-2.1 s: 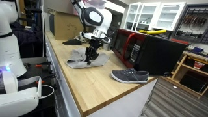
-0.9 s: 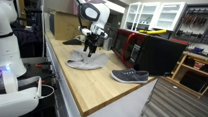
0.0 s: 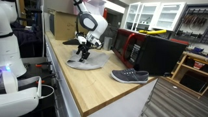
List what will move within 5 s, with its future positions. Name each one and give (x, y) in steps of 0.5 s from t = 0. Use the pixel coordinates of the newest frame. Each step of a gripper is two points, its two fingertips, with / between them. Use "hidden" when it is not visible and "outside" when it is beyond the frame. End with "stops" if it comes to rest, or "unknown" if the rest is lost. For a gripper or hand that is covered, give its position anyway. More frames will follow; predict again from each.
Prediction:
grey towel: (88, 59) (88, 59) (87, 58) (86, 57) (85, 56) (85, 56) (85, 56) (85, 56) (83, 56) stops
gripper: (80, 61)/(77, 55) (78, 61)/(77, 57) (78, 57)/(78, 57) (73, 55)/(71, 54) (71, 54)/(71, 54) (72, 53)/(70, 52) (69, 51)/(69, 51) (62, 50)/(61, 50) (54, 47)/(54, 47) (58, 45)/(52, 42) (81, 43)/(70, 40)

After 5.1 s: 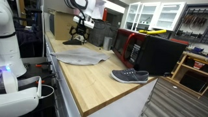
gripper: (84, 44)/(73, 41) (94, 51)/(88, 49) (95, 53)/(93, 52) (95, 52)/(94, 52) (98, 52)/(97, 52) (100, 50)/(97, 50) (97, 49)/(91, 47) (93, 55)/(90, 51) (88, 58)/(87, 54) (83, 59)/(84, 55) (80, 62)/(82, 58)

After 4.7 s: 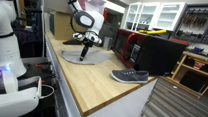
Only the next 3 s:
gripper: (82, 61)/(83, 57) (79, 63)/(81, 59) (78, 64)/(80, 61) (76, 61)/(76, 61) (77, 60)/(77, 62) (87, 50)/(85, 52) (89, 44)/(85, 42)

